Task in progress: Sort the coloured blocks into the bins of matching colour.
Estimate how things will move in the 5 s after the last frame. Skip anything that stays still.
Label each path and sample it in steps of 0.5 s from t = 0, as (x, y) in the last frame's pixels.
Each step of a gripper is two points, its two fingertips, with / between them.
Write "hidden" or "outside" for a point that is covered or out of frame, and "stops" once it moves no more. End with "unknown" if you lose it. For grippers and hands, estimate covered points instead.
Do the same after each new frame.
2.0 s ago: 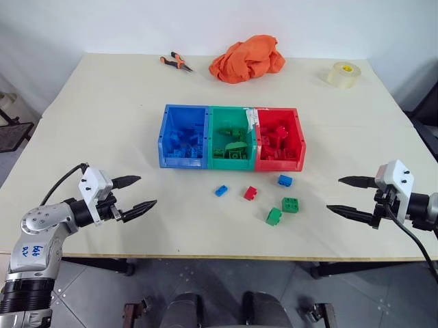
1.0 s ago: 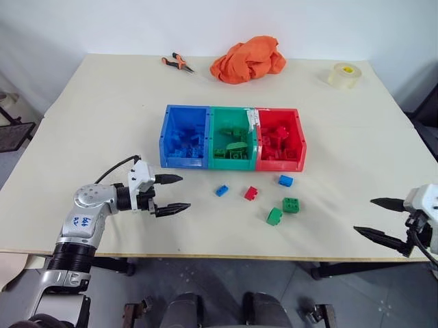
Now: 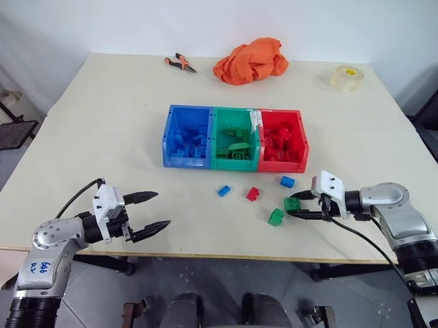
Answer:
square green block: (292, 204) (294, 157) (230, 128) (218, 150) (218, 150) (221, 150) stops
green block: (276, 217) (272, 216) (272, 216) (272, 216) (272, 216) (274, 213) (274, 209) (260, 174) (242, 153) (229, 135) (226, 135)
left gripper: (158, 193)/(171, 221) (162, 187)/(174, 213) (170, 182)/(181, 212) (172, 180)/(182, 210) (168, 181)/(177, 210) (170, 184)/(179, 214) (172, 187)/(181, 218) (176, 185)/(184, 217) (182, 181)/(189, 214) (186, 178)/(192, 211) (185, 178)/(190, 211)
right gripper: (289, 197)/(286, 213) (296, 152)/(289, 165) (235, 122)/(225, 137) (255, 124)/(246, 150) (320, 206)/(321, 237) (295, 204)/(296, 229) (268, 202)/(268, 219) (263, 174)/(260, 194) (267, 164)/(262, 189) (292, 172)/(286, 200) (326, 178)/(315, 203)

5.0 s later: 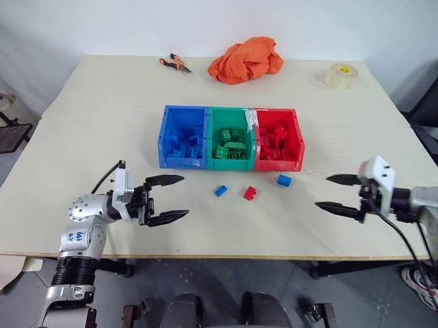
larger blue block: (284, 180) (284, 181) (281, 182) (249, 173) (210, 161) (179, 153) stops
red block: (250, 193) (251, 193) (251, 193) (249, 193) (247, 193) (245, 193) (247, 193) (245, 193) (248, 193) (247, 193) (253, 176)
left gripper: (185, 178)/(190, 211) (184, 179)/(190, 212) (183, 180)/(190, 214) (177, 178)/(185, 211) (172, 177)/(181, 209) (167, 176)/(177, 208) (166, 176)/(175, 208) (159, 189)/(162, 224) (154, 193)/(157, 227) (154, 193)/(159, 227) (157, 191)/(162, 225)
right gripper: (326, 178)/(315, 203) (301, 178)/(291, 194) (284, 180)/(278, 188) (250, 161)/(244, 173) (209, 137)/(202, 153) (181, 113)/(170, 139) (261, 174)/(258, 202) (303, 183)/(296, 211) (252, 181)/(246, 206) (244, 186)/(242, 201) (254, 165)/(248, 181)

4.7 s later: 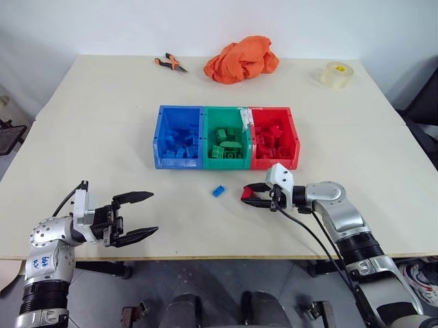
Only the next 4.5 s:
red block: (247, 193) (257, 164) (266, 136) (270, 137) (270, 137) (269, 137) hidden hidden hidden (264, 137)
small blue block: (218, 191) (218, 191) (218, 191) (221, 191) (221, 191) (220, 191) (210, 181) (195, 163) (181, 145) (184, 142)
left gripper: (154, 194)/(159, 228) (160, 189)/(164, 223) (166, 184)/(170, 218) (158, 181)/(164, 214) (157, 183)/(163, 217) (158, 190)/(165, 224) (157, 191)/(166, 225) (157, 188)/(166, 222) (157, 185)/(166, 219) (139, 175)/(155, 198)
right gripper: (243, 187)/(240, 200) (262, 151)/(253, 169) (281, 115)/(265, 139) (308, 183)/(304, 213) (274, 189)/(271, 217) (229, 183)/(227, 209) (209, 164)/(205, 189) (195, 139)/(186, 162) (181, 113)/(168, 135) (239, 144)/(232, 170)

